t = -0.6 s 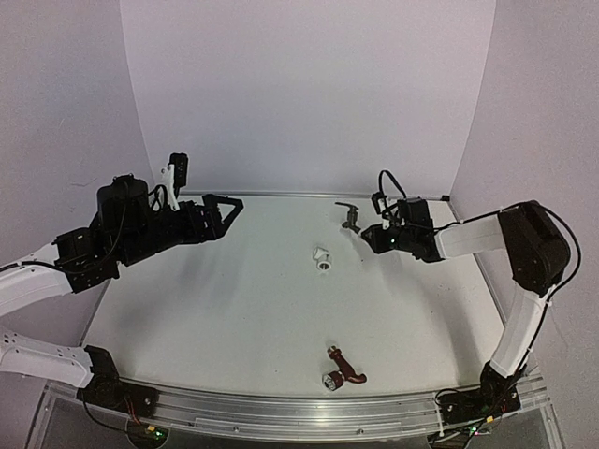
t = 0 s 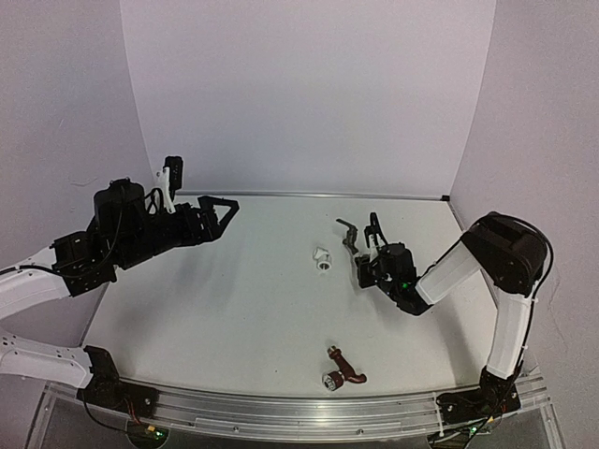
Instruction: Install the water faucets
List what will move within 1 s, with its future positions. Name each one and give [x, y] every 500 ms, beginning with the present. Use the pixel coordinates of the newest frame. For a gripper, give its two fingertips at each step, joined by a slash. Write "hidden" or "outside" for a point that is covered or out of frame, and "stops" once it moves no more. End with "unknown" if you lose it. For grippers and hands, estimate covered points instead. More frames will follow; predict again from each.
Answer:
grey metal faucet with white fitting: [352, 243] [353, 245] [343, 257]
right gripper: [356, 260]/[367, 256] [352, 258]/[365, 257] [336, 209]/[341, 206]

